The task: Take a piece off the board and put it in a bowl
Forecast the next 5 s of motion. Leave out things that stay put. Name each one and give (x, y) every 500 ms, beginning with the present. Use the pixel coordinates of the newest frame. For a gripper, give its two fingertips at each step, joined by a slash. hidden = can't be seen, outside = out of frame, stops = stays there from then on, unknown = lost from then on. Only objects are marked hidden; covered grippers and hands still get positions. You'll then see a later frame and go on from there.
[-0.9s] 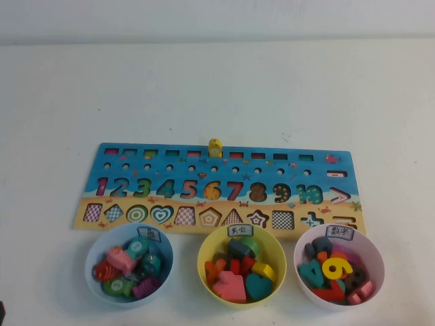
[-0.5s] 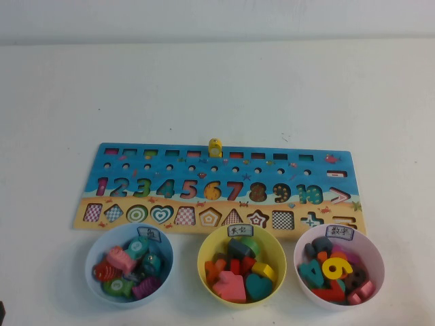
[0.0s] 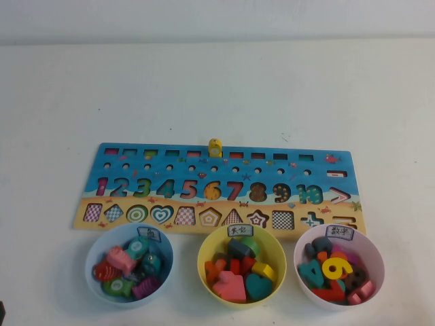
robot's left gripper: outside outside outside outside outside (57, 146)/(57, 146) (166, 126)/(166, 126) (195, 143)/(207, 149) (205, 114)/(230, 124) (205, 140)/(230, 149) (209, 153)/(225, 158)

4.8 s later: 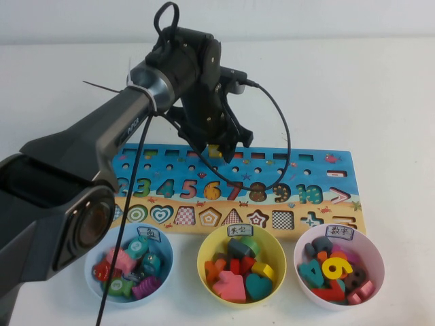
yellow wooden fish piece: (215, 147) (215, 145) (214, 143) hidden hidden hidden hidden (158, 240) (158, 245) stops
robot's left gripper: (206, 150)/(228, 158) (212, 153)/(223, 157) (211, 151)/(222, 155) (215, 119)/(226, 123) (160, 165)/(173, 173) (126, 258)/(139, 266) (137, 254)/(154, 265) (114, 227)/(140, 243) (88, 203)/(93, 206) (17, 283)/(17, 283) (2, 306)/(2, 306)

